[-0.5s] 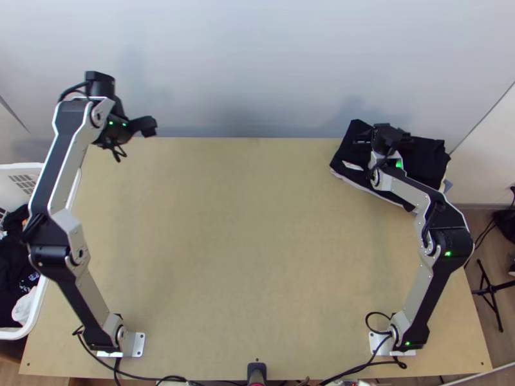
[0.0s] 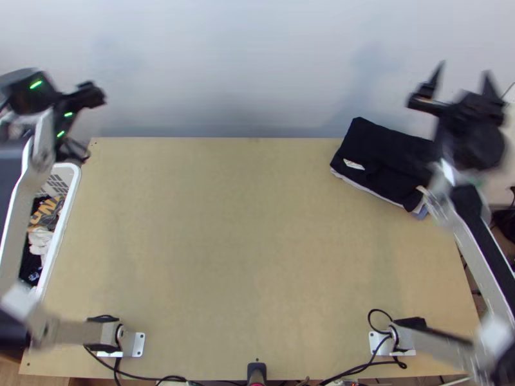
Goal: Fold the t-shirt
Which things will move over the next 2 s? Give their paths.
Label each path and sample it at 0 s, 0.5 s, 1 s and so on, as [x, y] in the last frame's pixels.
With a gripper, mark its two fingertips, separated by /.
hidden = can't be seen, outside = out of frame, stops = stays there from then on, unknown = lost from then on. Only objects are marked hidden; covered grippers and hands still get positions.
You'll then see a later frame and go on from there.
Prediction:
robot's left gripper: [59, 96]/[93, 84] outside/[28, 151] [46, 233]/[79, 219] [71, 242]/[99, 230] [73, 243]/[101, 231]
robot's right gripper: [438, 59]/[486, 69] [467, 187]/outside [390, 220]/[428, 218] [369, 232]/[402, 229] [368, 233]/[401, 230]

